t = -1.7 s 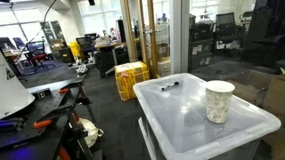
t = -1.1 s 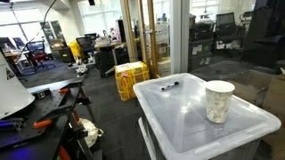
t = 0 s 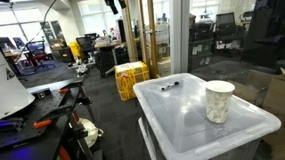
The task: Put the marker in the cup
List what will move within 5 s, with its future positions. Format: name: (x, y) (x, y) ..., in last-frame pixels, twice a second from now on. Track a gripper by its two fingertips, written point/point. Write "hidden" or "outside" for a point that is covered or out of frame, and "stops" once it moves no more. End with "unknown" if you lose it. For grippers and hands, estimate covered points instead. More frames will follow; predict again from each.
gripper: (125, 8)/(117, 14) (136, 21)/(128, 25) (147, 32)/(138, 35) (158, 43)/(148, 44) (164, 53)/(154, 53) (166, 62)/(157, 61) (167, 70)/(157, 67) (166, 72)/(157, 69) (168, 77)/(159, 74) (173, 81)/(163, 78) (176, 83)/(166, 79)

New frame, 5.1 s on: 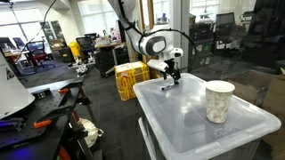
black and white marker: (170, 86) (170, 86) (170, 86) (170, 86) (171, 85) (172, 83) (172, 80) (173, 78) (174, 76) (177, 73) (182, 71)
gripper: (176, 83)/(166, 79) (177, 85)/(167, 81) (178, 87)/(169, 83) (176, 86)/(173, 84) (176, 85)/(174, 84) (178, 83)/(176, 82) (178, 78)/(176, 78) (179, 76)/(177, 76) (181, 73)/(180, 73) (185, 68)/(184, 68) (191, 67)/(190, 67)

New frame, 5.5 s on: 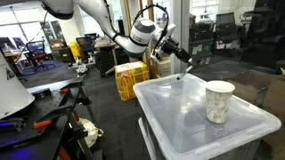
black and white marker: (187, 70) (191, 66) (197, 61) (202, 57) (208, 56) (213, 56) (218, 56) (221, 62) (224, 66) (224, 68) (224, 69)
gripper: (196, 64)/(195, 65) (199, 58)/(198, 59) (204, 52)/(204, 54) (211, 46)/(211, 48) (217, 42)/(217, 44) (221, 43)/(221, 44) (226, 43)/(226, 44) (230, 50)/(229, 51) (230, 54)/(230, 54) (229, 54)/(228, 54) (229, 57)/(229, 57)

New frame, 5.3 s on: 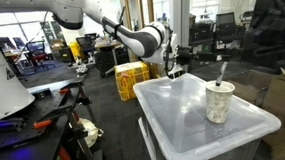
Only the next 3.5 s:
black and white marker: (224, 70) (220, 101) stops
gripper: (229, 59)/(228, 58) (228, 59)/(227, 59) (226, 58)/(226, 59) (225, 57)/(224, 57) (224, 55)/(220, 56) (215, 55)/(210, 56) (210, 53)/(201, 53) (207, 54)/(196, 52)

